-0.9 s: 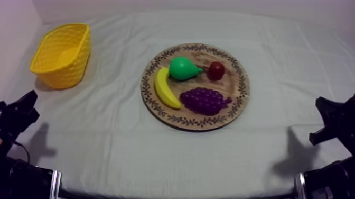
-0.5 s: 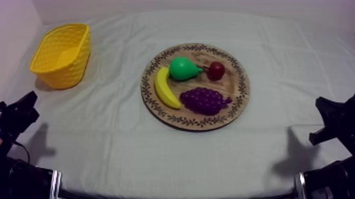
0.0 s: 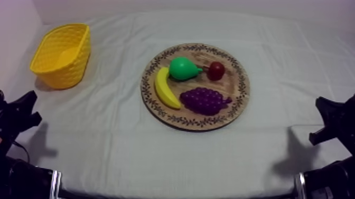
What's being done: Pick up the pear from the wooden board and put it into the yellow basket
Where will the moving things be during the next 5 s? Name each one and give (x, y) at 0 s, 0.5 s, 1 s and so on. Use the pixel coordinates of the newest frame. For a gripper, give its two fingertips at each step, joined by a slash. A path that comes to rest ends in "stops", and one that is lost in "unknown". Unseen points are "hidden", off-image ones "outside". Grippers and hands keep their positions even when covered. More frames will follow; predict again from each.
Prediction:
green pear: (184, 69) (184, 69) (184, 69) (184, 69) (184, 69) (184, 69) (184, 69) (184, 69) (184, 70) (180, 61) (144, 35)
robot's left gripper: (36, 96)/(36, 96) (24, 63)/(24, 63) (26, 9)/(26, 9) outside (149, 1)/(149, 1) (169, 22)/(185, 51) (174, 33)/(190, 67) (175, 50)/(187, 81) (178, 59)/(188, 85) (174, 61)/(182, 80) (149, 16)/(163, 33)

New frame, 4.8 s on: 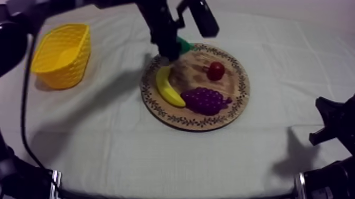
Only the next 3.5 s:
green pear: (175, 47) (97, 18) (46, 10) (65, 39) (74, 51) (74, 52) stops
robot's left gripper: (166, 41)/(177, 60) outside (33, 6)/(52, 11) (43, 31)/(68, 38) (31, 19)/(57, 21) (20, 41)/(26, 40) (35, 91)/(35, 91) (33, 96)/(33, 96)

